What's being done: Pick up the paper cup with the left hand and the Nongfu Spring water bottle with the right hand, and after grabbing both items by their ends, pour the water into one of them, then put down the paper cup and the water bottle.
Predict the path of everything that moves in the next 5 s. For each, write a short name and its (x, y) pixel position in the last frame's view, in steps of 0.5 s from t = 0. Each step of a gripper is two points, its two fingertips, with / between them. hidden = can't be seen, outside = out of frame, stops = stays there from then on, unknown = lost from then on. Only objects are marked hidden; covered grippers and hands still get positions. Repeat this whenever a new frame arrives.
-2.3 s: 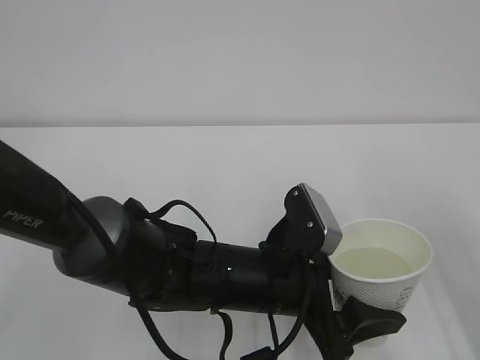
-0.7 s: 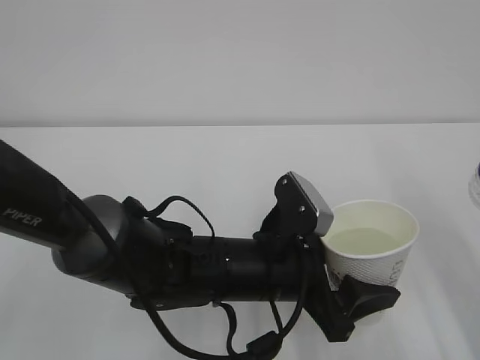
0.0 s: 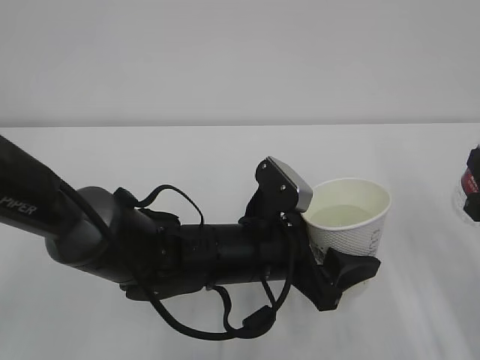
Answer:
white paper cup: (347, 232) (344, 230) (344, 229) (344, 229) (344, 229) (341, 226) (338, 223) stops
clear water bottle with red label: (478, 173) (477, 175) (474, 175) (467, 168) (457, 155) (443, 142) (433, 136) (427, 140) (426, 143) stops
robot's left gripper: (353, 243)/(383, 273) (349, 239)/(379, 270) (349, 239)/(379, 270) (349, 239)/(379, 270) (349, 239)/(378, 270) (344, 235)/(374, 265) stops
robot's right gripper: (472, 157)/outside (452, 181)/outside (444, 185)/(476, 182) (436, 182)/(467, 180) (423, 168)/(453, 166) (412, 154)/(441, 152) (402, 147)/(429, 145) (397, 158)/(423, 156) (393, 158)/(426, 156) (390, 156)/(429, 153) (390, 150)/(432, 147)

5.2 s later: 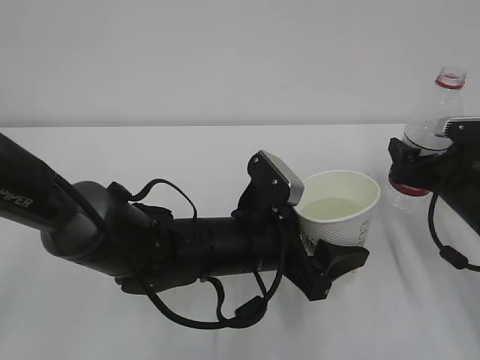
white paper cup: (337, 222) (337, 222) (337, 222) (336, 220) (335, 218) (336, 216) (337, 210) (315, 192) (284, 171) (259, 158) (235, 149)
robot's left gripper: (342, 233)/(372, 262) (342, 233)/(371, 262) (342, 233)/(371, 262) (342, 230)/(372, 259) (341, 229)/(371, 257) (342, 228)/(372, 255) (349, 219)/(379, 247) (326, 202)/(353, 224) (295, 182)/(320, 199) (271, 169)/(294, 183) (251, 160)/(273, 173)
robot's right gripper: (392, 147)/(434, 144) (398, 153)/(442, 151) (408, 158)/(453, 155) (417, 150)/(465, 146) (441, 118)/outside (468, 99)/outside outside outside stops

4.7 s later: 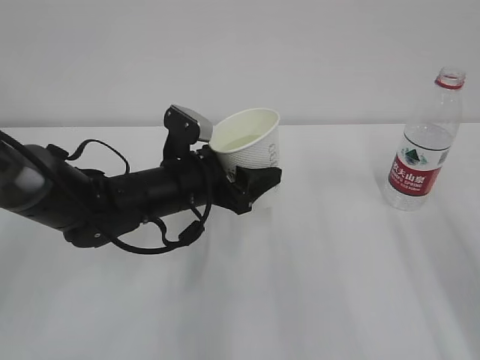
white paper cup: (249, 153) (223, 145) (192, 135) (151, 126) (124, 125) (116, 131) (108, 138) (106, 147) (104, 156) (102, 163) (99, 165)
robot's left gripper: (262, 165)/(284, 178) (240, 156)/(262, 167) (205, 144)/(226, 152) (164, 134)/(185, 141) (131, 128)/(152, 133) (125, 141)/(147, 145) (123, 145)/(145, 150) (120, 150)/(142, 155) (118, 161)/(140, 166) (116, 169)/(139, 177) (111, 170)/(135, 177)

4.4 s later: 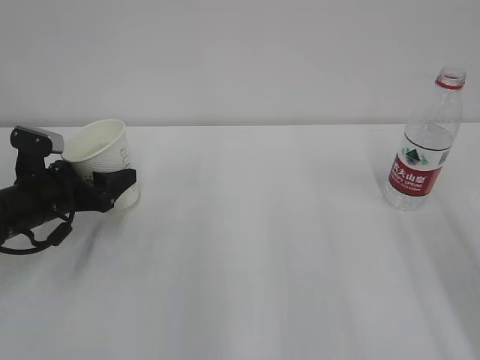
white paper cup: (103, 162) (100, 165) (97, 166) (95, 166) (95, 166) (95, 166) (93, 167) stops
robot's left gripper: (117, 169)/(139, 176) (112, 168)/(135, 175) (108, 172)/(131, 179) (107, 172)/(131, 179) (107, 172)/(131, 179) (105, 171)/(132, 179) (103, 172)/(131, 180) (101, 173)/(130, 180) (99, 171)/(131, 179) (97, 170)/(131, 178) (92, 178)/(126, 184)

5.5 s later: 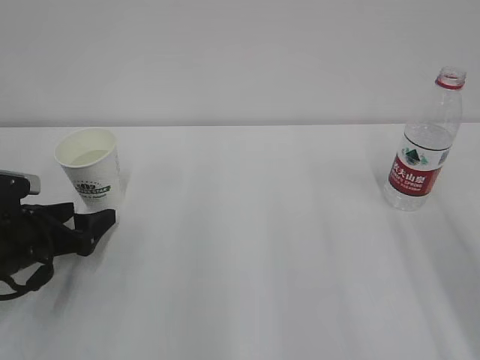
robot's left gripper: (83, 211)/(118, 217) (76, 218)/(110, 224) (82, 197)/(113, 206) (75, 184)/(106, 192) (62, 173)/(94, 180) (39, 141)/(75, 149) (4, 128)/(45, 137) outside/(8, 128) outside outside outside

